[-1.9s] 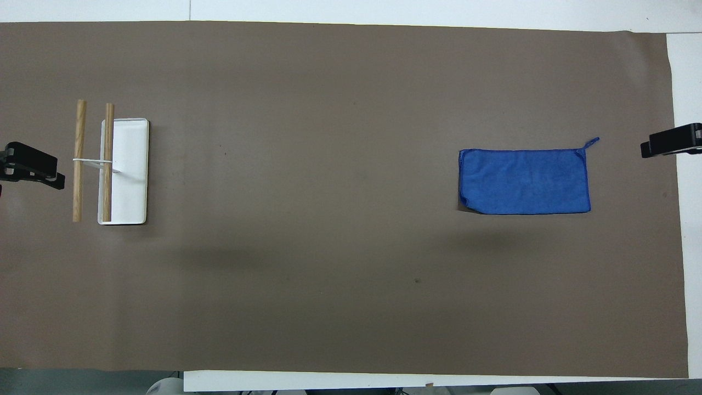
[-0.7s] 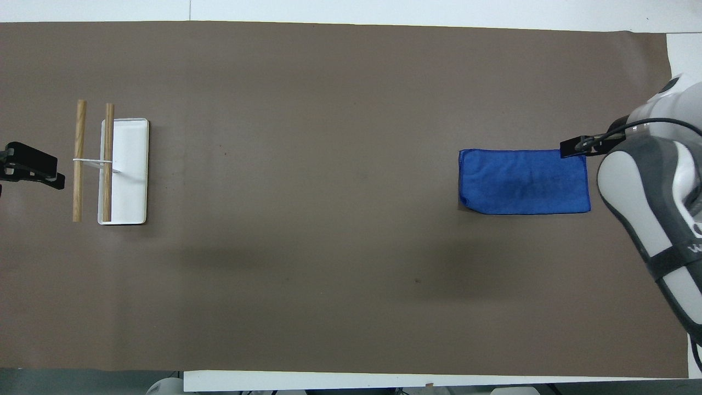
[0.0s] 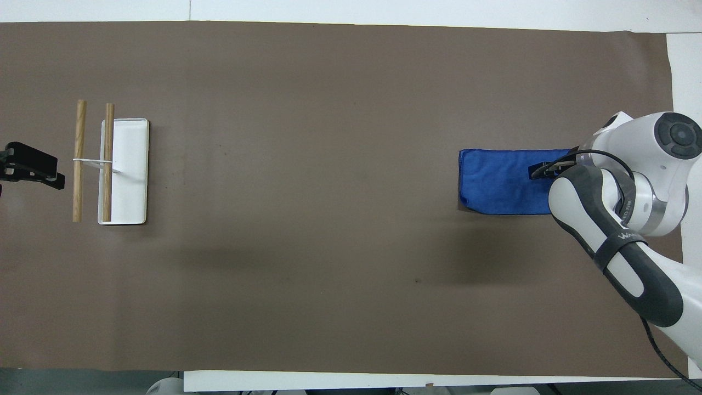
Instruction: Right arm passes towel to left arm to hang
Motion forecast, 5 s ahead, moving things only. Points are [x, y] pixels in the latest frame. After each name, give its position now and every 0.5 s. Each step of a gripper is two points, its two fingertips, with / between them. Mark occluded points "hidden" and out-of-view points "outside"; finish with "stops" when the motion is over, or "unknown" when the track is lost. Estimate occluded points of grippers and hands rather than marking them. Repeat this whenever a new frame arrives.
blue towel: [524, 181] [524, 181] [527, 181] [515, 187] [461, 193] [327, 178] [222, 168] [195, 172] [187, 169] [182, 167] [182, 166]
robot's left gripper: [57, 183]/outside [57, 183]/outside [57, 183]/outside [57, 183]/outside [57, 183]/outside [80, 174]/[27, 196] [131, 136]/[122, 189] [147, 143]/[146, 196] [158, 155]/[160, 205] [175, 158]/[181, 194] [181, 176]/[181, 177]
robot's right gripper: [569, 172]/[531, 174] [563, 174]/[529, 176] [551, 175]/[535, 176] [536, 182]/[534, 182] [458, 180]/[455, 178] [325, 165]/[324, 162] [220, 153]/[220, 149] [207, 155]/[207, 151] [199, 155]/[199, 151] [194, 153]/[194, 149] [193, 152]/[193, 148]

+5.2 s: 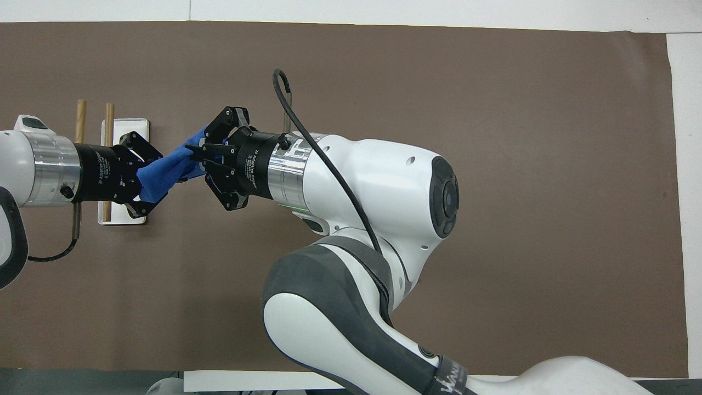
blue towel: [182, 166] [205, 184] [202, 155] [172, 155] [129, 159] [115, 149] [105, 136] [93, 131] [87, 133] [86, 139] [86, 140]
robot's left gripper: [181, 176]/[181, 177] [180, 174]/[181, 175] [165, 151]/[165, 152] [145, 144]/[145, 145] [100, 129]/[100, 130] [79, 117]/[79, 118] [63, 95]/[63, 96] [37, 91]/[36, 92] [17, 97]/[17, 98] [16, 129]/[15, 129] [22, 138]/[22, 139]
robot's right gripper: [193, 153]/[193, 148] [196, 173]/[195, 128] [230, 169]/[214, 112] [335, 157]/[301, 130] [492, 158]/[449, 154] [624, 150]/[571, 148] [642, 160]/[587, 154] [655, 154]/[597, 148] stops

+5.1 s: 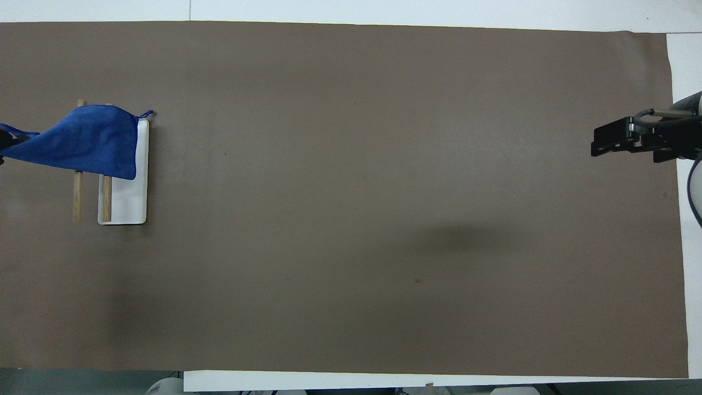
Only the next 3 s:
blue towel: [86, 140] [102, 148] stops
robot's left gripper: [22, 140]/[21, 141] [19, 145]/[10, 157] outside [32, 158]/outside [66, 172]/[6, 183] [80, 177]/[22, 186] unknown

